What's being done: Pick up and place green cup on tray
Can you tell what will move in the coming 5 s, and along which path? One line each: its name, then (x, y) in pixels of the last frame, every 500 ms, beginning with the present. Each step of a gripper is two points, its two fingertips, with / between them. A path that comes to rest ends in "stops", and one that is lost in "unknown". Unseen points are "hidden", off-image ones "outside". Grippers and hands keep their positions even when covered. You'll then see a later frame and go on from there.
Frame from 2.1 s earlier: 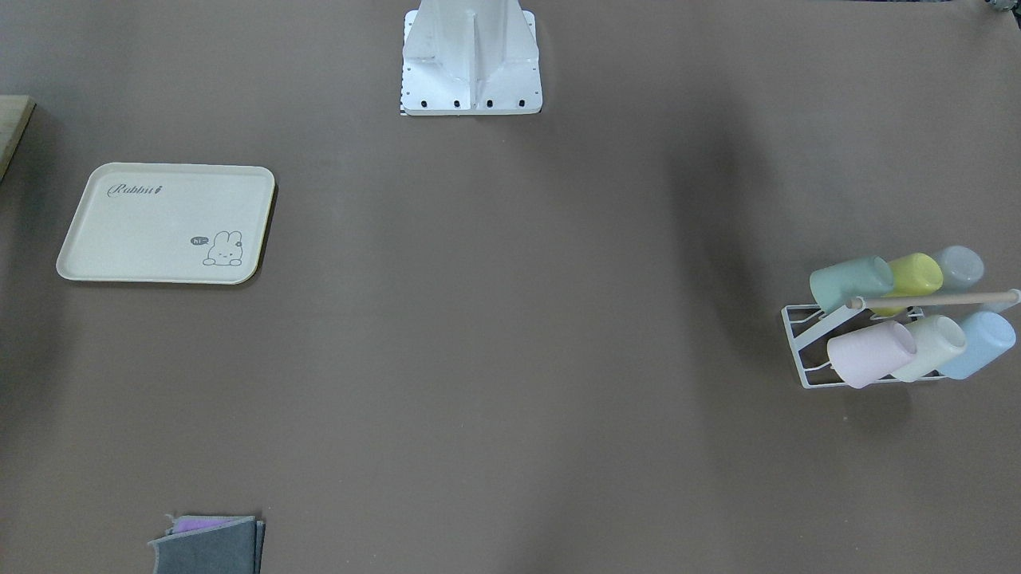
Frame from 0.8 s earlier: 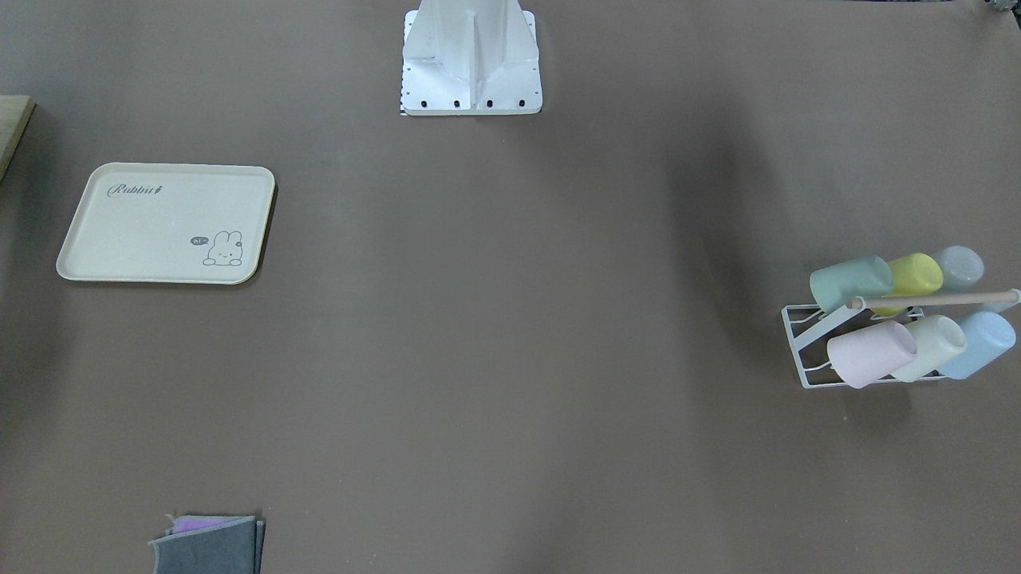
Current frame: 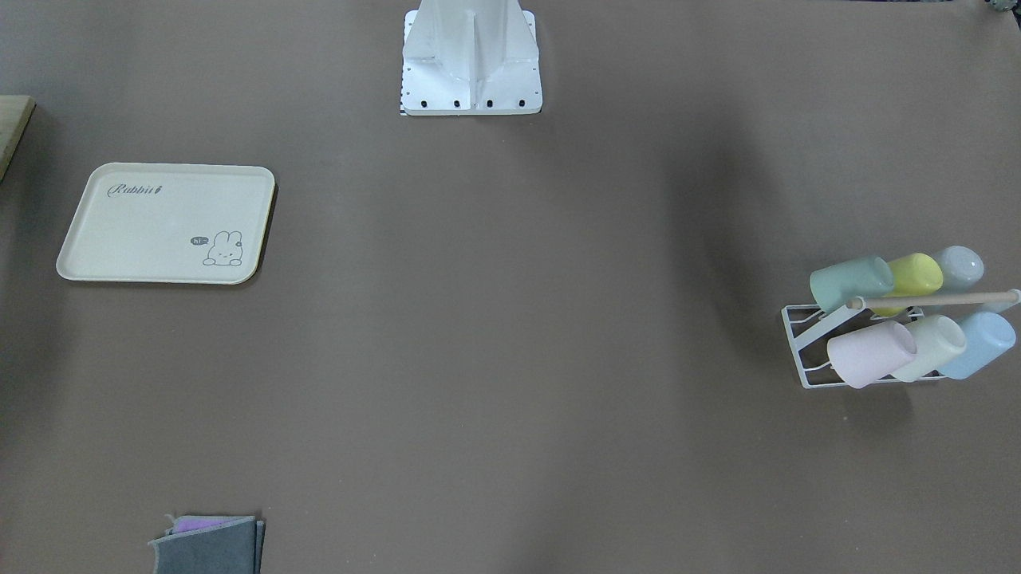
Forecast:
white rabbit tray: (168, 223) (168, 223) (168, 223) (168, 223) (168, 223) (168, 223) (168, 223) (168, 223) (178, 222) (188, 220) (238, 240)
robot's left gripper: outside outside outside outside/(1011, 223) outside/(979, 233) outside/(961, 241) (1006, 272)/(964, 238) (967, 272)/(953, 236) (934, 266)/(937, 235) (895, 254)/(911, 227) (868, 243)/(892, 218)
robot's right gripper: outside outside outside outside (21, 234)/outside (46, 235)/outside (83, 238)/(40, 236) (92, 237)/(61, 236) (87, 236)/(83, 236) (96, 229)/(93, 229) (138, 244)/(136, 245)

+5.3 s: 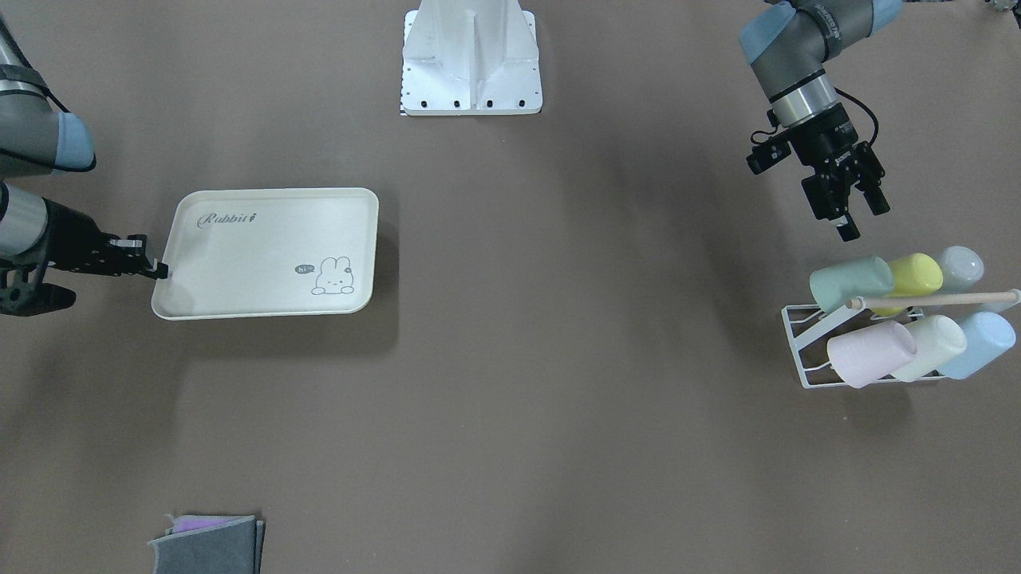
white rabbit tray: (268, 252) (362, 281) (419, 276) (471, 267) (482, 247) (491, 228) stops
green cup: (850, 284) (850, 284) (850, 284) (850, 284) (850, 285) (850, 285) (851, 289) (855, 292) (864, 292) (880, 282) (871, 271)
robot's left gripper: (854, 239)/(883, 215) (842, 245)/(872, 224) (828, 260)/(855, 245) (833, 268)/(858, 254) (836, 285)/(860, 270) (836, 299)/(859, 284) (831, 306)/(853, 292) (837, 307)/(854, 297) (845, 306)/(864, 296) (858, 298)/(884, 287) (878, 276)/(906, 266)
robot's right gripper: (171, 272)/(169, 272) (266, 311)/(264, 312) (340, 296)/(338, 296) (379, 287)/(377, 287) (396, 271)/(393, 272) (403, 253)/(401, 253) (400, 249)/(398, 250) (394, 249)/(372, 252) (313, 279)/(261, 278) (114, 320)/(51, 320) outside

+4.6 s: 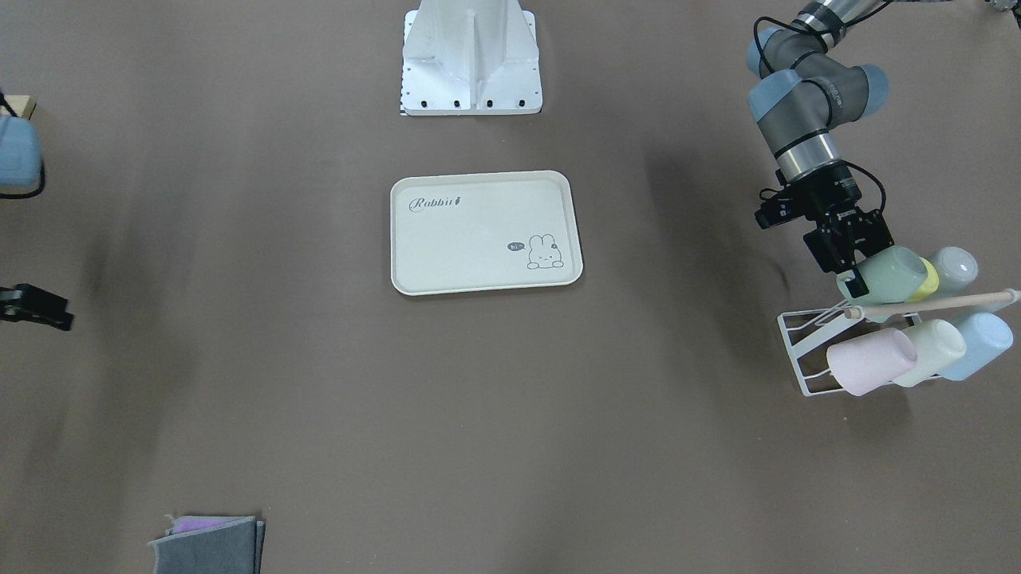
green cup: (882, 281) (869, 269) (856, 258) (843, 246) (821, 238) (799, 229) (777, 221) (714, 217) (649, 210) (595, 194) (542, 178)
robot's left gripper: (862, 296)/(888, 284) (880, 273)/(907, 263) (871, 257)/(896, 251) (823, 253)/(844, 258) (786, 240)/(802, 253) (780, 218)/(788, 241) (764, 210)/(763, 238) (709, 209)/(698, 236) (638, 201)/(619, 220) (585, 186)/(558, 194) (550, 184)/(520, 176)
robot's right gripper: (77, 320)/(11, 320) outside outside outside outside outside outside stops

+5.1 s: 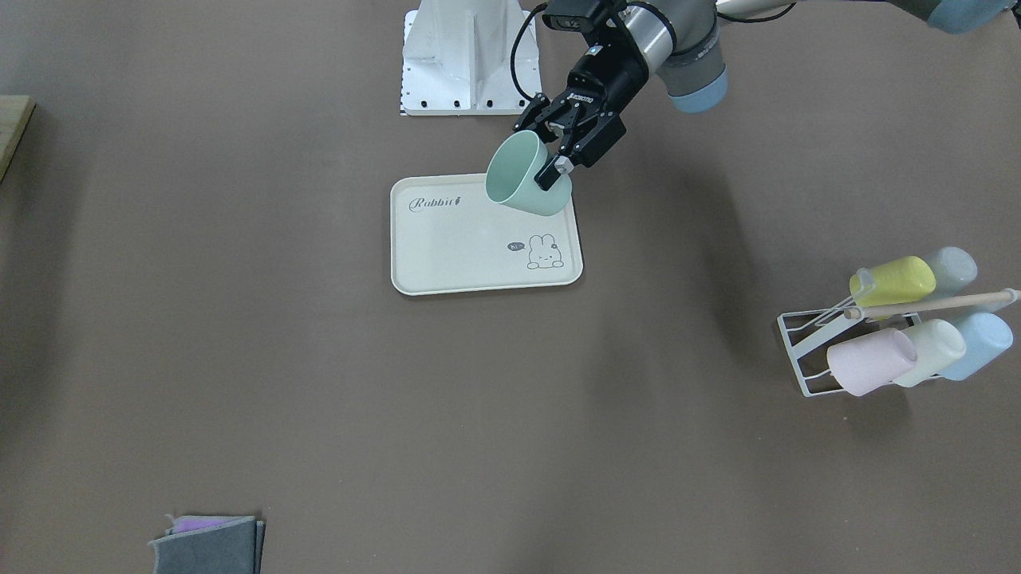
green cup: (528, 174) (503, 194) (478, 214) (470, 219) (467, 219) (463, 220) (484, 220) (513, 220) (518, 221) (502, 224) (486, 226)
robot's left gripper: (538, 185)/(508, 172) (493, 212)/(465, 186) (483, 233)/(458, 204) (483, 240)/(462, 212) (473, 237)/(455, 208) (469, 235)/(453, 206) (484, 243)/(466, 214) (530, 245)/(505, 206) (529, 240)/(504, 201) (511, 243)/(487, 204) (485, 248)/(461, 209)

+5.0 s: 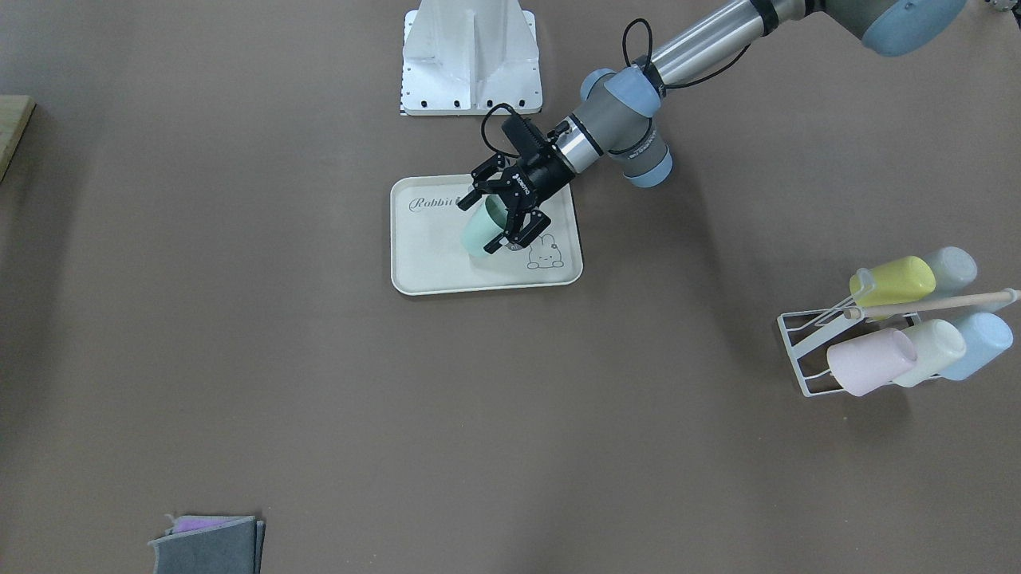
green cup: (487, 226) (479, 230) (471, 233) stops
robot's left gripper: (486, 248)/(462, 208) (469, 251)/(445, 212) (465, 248)/(441, 208) (457, 226)/(431, 185) (515, 251)/(477, 214) (598, 286)/(549, 255) (675, 311)/(612, 286) (722, 327)/(653, 307) (790, 327)/(715, 297) (956, 292)/(873, 264) outside/(997, 212)

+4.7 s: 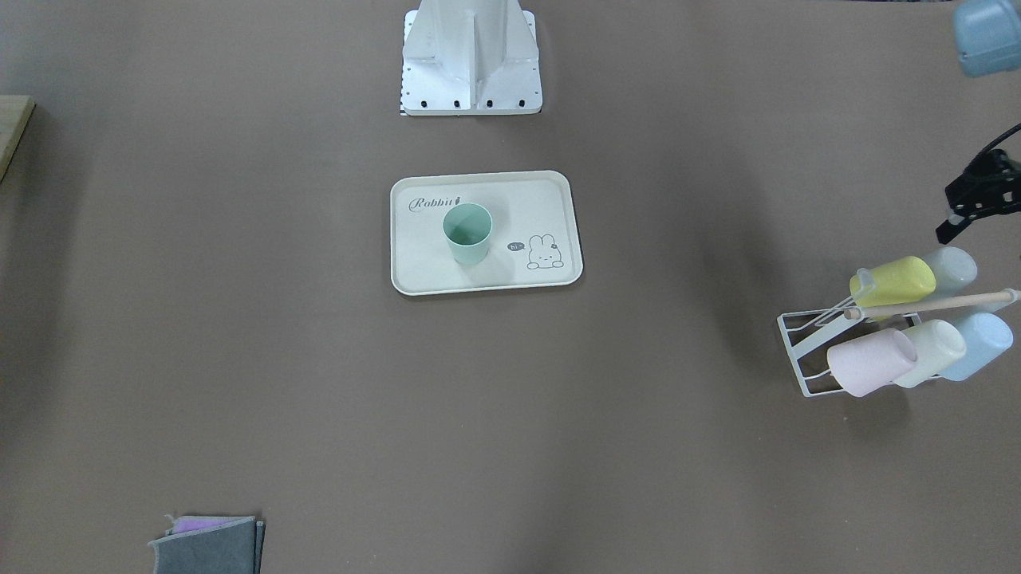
robot's left gripper: (1013, 266)/(935, 241) outside outside outside outside outside outside outside stops

